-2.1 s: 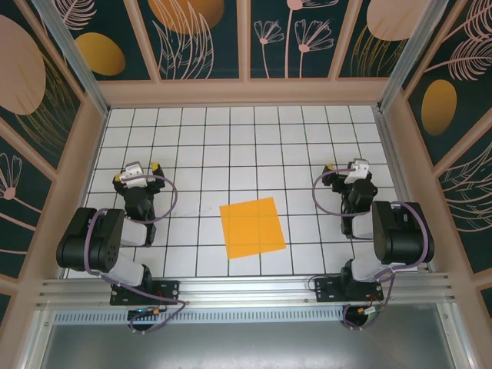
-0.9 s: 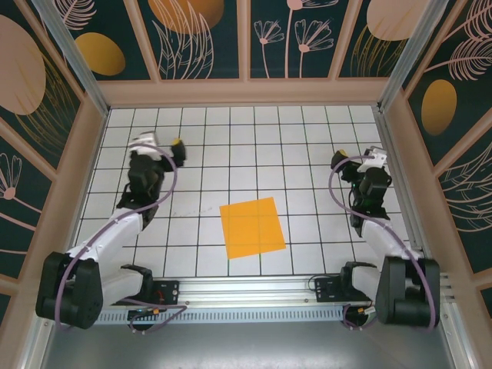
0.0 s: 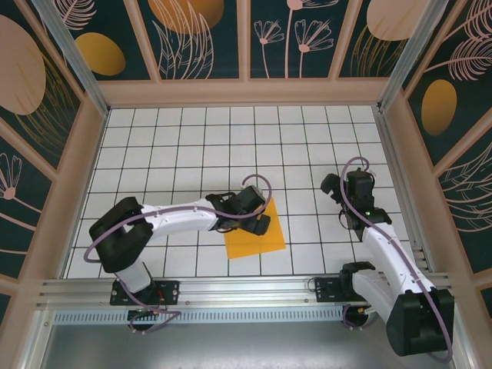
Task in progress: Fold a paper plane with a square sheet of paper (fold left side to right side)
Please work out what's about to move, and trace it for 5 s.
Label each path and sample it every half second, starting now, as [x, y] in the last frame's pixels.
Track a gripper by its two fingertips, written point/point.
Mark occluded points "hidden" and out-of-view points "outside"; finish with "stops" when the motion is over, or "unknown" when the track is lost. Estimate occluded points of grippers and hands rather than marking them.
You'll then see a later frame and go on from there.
orange square paper: [252, 228] [254, 226] [256, 204] [257, 196] [258, 195] [258, 195] [257, 195] [251, 194] [252, 187] [274, 151] [259, 144]
robot's left gripper: [238, 213]/[262, 223] [239, 215]/[262, 226] [241, 195]/[264, 206] [243, 181]/[265, 193] [237, 184]/[260, 192] [234, 206]/[256, 209] [234, 206]/[256, 209] [234, 206]/[256, 209] [223, 193]/[246, 193] [221, 160]/[236, 157] [232, 150]/[239, 151]
robot's right gripper: [331, 181]/[353, 195] [331, 183]/[353, 198] [330, 183]/[353, 198] [328, 183]/[351, 198] [298, 174]/[320, 183] [270, 180]/[289, 184] [264, 186]/[283, 189] [257, 194]/[269, 195] [259, 187]/[264, 188] [273, 154]/[275, 154] [265, 144]/[265, 145]

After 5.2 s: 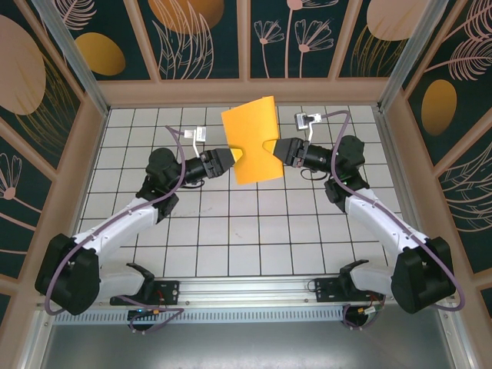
orange square paper: [253, 141] [251, 144] [260, 187] [255, 190] [255, 191] [259, 190] [261, 190] stops
robot's left gripper: [236, 153]/[241, 152] [239, 155]/[239, 155] [238, 189]/[239, 189] [235, 191]/[236, 191] [235, 190]/[242, 189] [244, 185]/[255, 182] [251, 189]/[259, 186] [253, 188]/[258, 186] [253, 187]/[257, 186] [246, 185]/[254, 182] [245, 185]/[256, 182]
robot's right gripper: [264, 144]/[264, 144] [268, 145]/[270, 147] [279, 166]/[293, 172] [271, 185]/[281, 189] [265, 189]/[274, 193] [265, 189]/[274, 193] [265, 186]/[273, 191] [260, 176]/[266, 181] [260, 183]/[261, 183] [268, 182]/[269, 182] [273, 186]/[274, 186]

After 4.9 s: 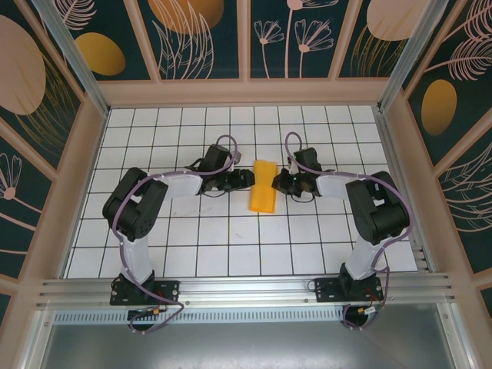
robot's right gripper: [273, 185]/[273, 186] [274, 188]/[275, 188] [278, 182]/[284, 185] [291, 182]/[298, 185] [289, 182]/[296, 185] [273, 187]/[276, 188] [270, 186]/[272, 188] [274, 181]/[276, 183] [294, 176]/[296, 178] stops

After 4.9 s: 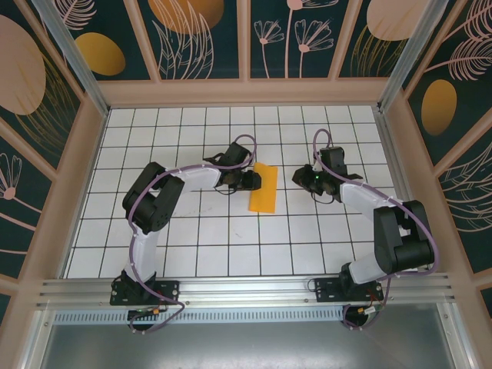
robot's left gripper: [250, 186]/[258, 185] [250, 186]/[258, 185] [250, 186]/[258, 185] [250, 186]/[258, 185] [240, 178]/[252, 177] [257, 184]/[265, 183] [251, 189]/[259, 188] [243, 190]/[251, 189] [254, 190]/[261, 190] [254, 194]/[261, 194] [253, 200]/[260, 201]
robot's right gripper: [294, 178]/[297, 180] [286, 182]/[289, 184] [271, 183]/[273, 184] [271, 188]/[273, 190] stops

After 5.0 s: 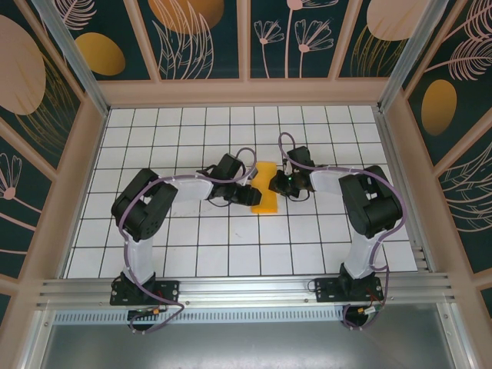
robot's left gripper: [253, 200]/[260, 201] [254, 206]/[261, 207] [254, 209]/[261, 210] [252, 208]/[259, 209] [254, 190]/[261, 191] [253, 194]/[260, 194] [254, 200]/[260, 202] [253, 209]/[259, 211] [254, 214]/[261, 216] [255, 206]/[262, 209] [254, 213]/[261, 216]

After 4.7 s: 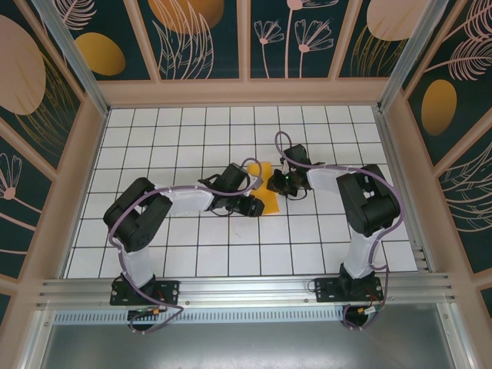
robot's left gripper: [256, 208]/[263, 211] [253, 215]/[260, 217] [251, 199]/[258, 201] [253, 190]/[259, 191] [253, 194]/[258, 194] [253, 194]/[258, 195] [253, 194]/[259, 194] [256, 186]/[262, 186] [252, 184]/[259, 184] [246, 170]/[254, 169] [241, 160]/[250, 158]
robot's right gripper: [269, 188]/[271, 190] [269, 189]/[271, 190] [269, 189]/[271, 190] [268, 188]/[271, 189] [268, 188]/[271, 189] [269, 189]/[272, 190] [271, 205]/[274, 206] stops

